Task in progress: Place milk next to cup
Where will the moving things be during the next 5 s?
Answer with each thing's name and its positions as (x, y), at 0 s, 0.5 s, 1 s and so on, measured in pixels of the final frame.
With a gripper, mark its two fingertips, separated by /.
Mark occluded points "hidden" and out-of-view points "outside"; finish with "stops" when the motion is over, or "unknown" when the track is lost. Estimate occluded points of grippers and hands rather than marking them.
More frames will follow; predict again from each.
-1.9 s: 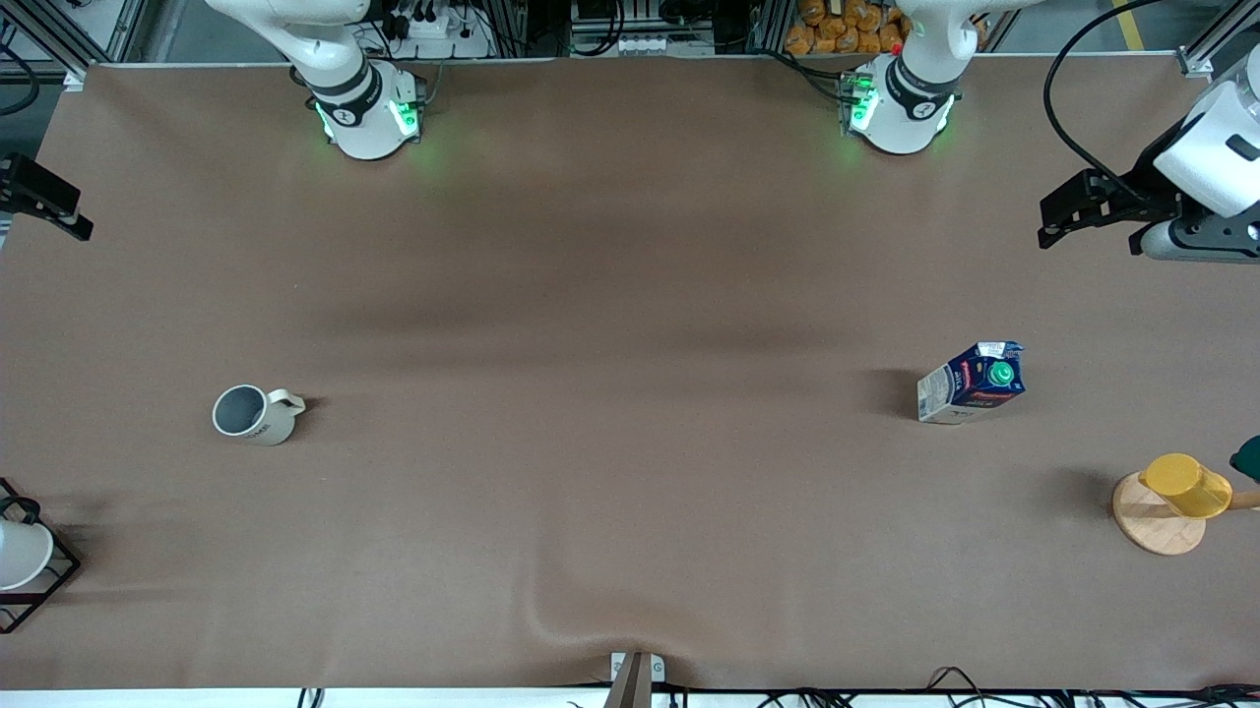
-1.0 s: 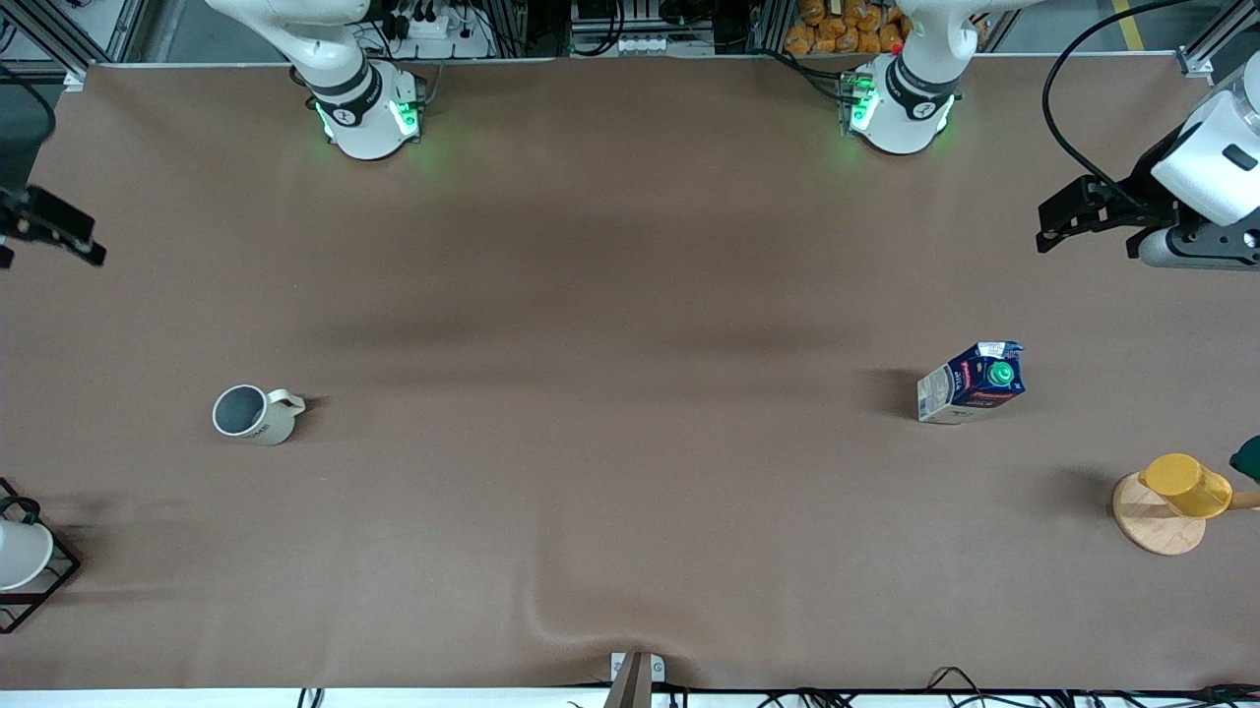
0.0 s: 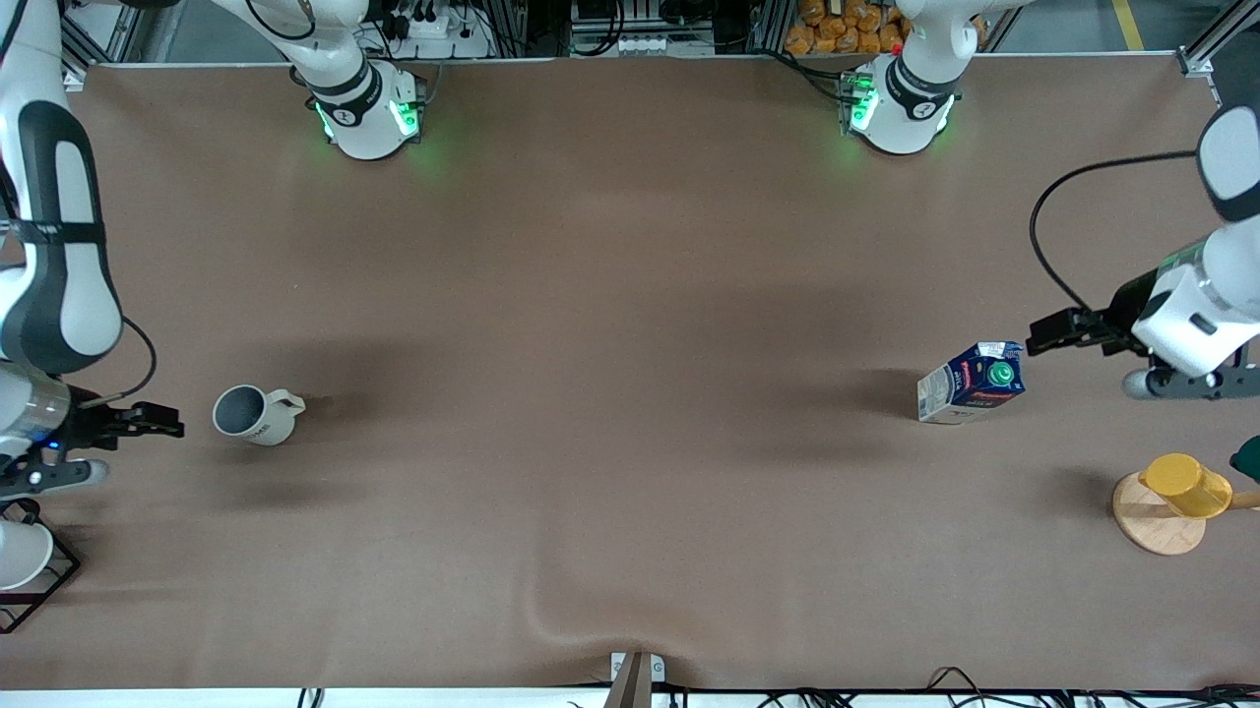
grey mug: (254, 413) (254, 413) (254, 413) (300, 411) (347, 409) (409, 407) (496, 411) (592, 407) (602, 404) stops
blue and white milk carton: (971, 384) (971, 384) (971, 384) (971, 384) (971, 384) (979, 388) (1030, 375) (1039, 368) (1034, 368) (1023, 367) (948, 356)
robot's left gripper: (1031, 351)/(1100, 350) (993, 381)/(1057, 381) (963, 375)/(1026, 375) (963, 370)/(1025, 370) (958, 370)/(1019, 370) (974, 376)/(1005, 376) (1044, 364)/(1071, 363) (1052, 356)/(1079, 355) (1051, 355)/(1078, 355) (1045, 355)/(1071, 355) (965, 350)/(990, 348)
robot's right gripper: (118, 443)/(179, 431) (170, 430)/(222, 414) (198, 429)/(244, 415) (239, 424)/(249, 421) (269, 419)/(271, 418) (382, 412)/(384, 411) (467, 408)/(470, 408) (565, 400)/(567, 401) (585, 391)/(589, 393) (556, 389)/(587, 402) (434, 384)/(486, 410)

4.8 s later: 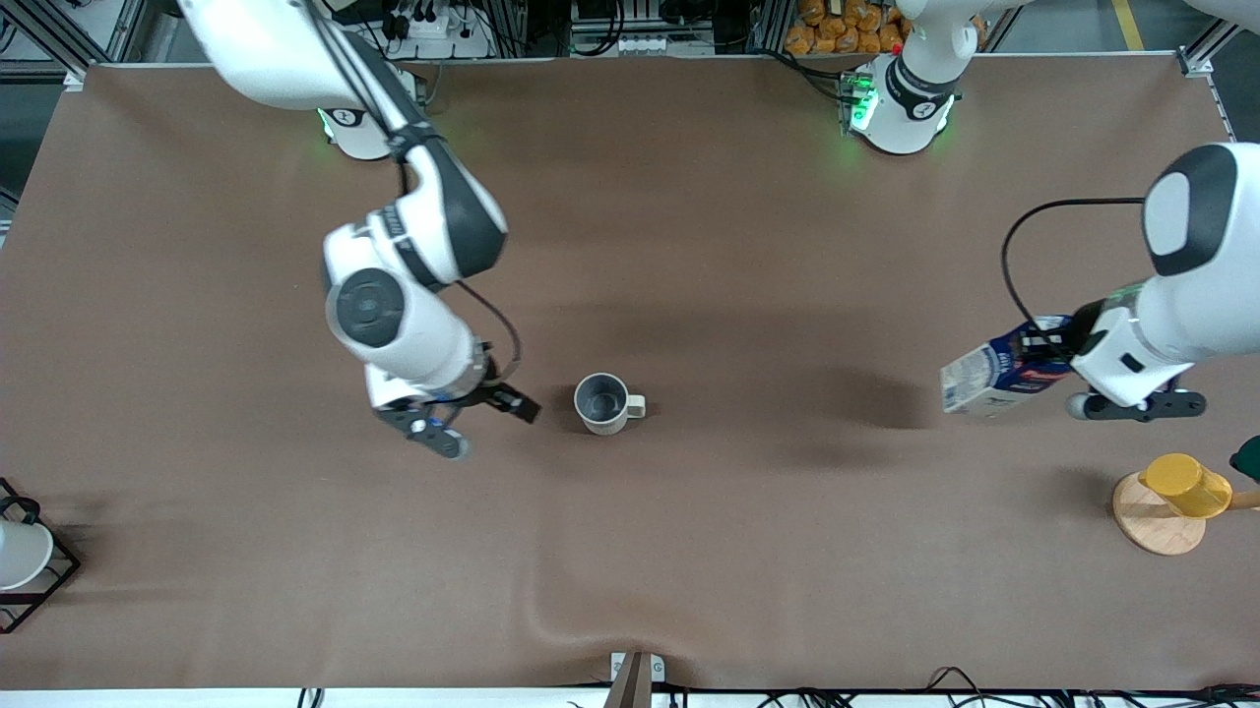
blue and white milk carton: (1004, 366) (844, 336) (723, 306) (657, 297) (633, 317) (619, 339) (610, 342) stops
robot's left gripper: (1014, 355)/(1039, 353) (855, 322)/(881, 318) (712, 263)/(737, 260) (649, 273)/(673, 272) (622, 287)/(645, 288) (614, 314)/(637, 314) (606, 317)/(628, 316) (596, 319)/(637, 317) (587, 325)/(640, 320) (592, 328)/(654, 320) (703, 335)/(770, 317)
robot's right gripper: (475, 386)/(525, 412) (322, 388)/(379, 404) (120, 361)/(183, 363) (65, 304)/(140, 296) (100, 292)/(170, 294) (85, 289)/(163, 293) (84, 284)/(163, 288) stops

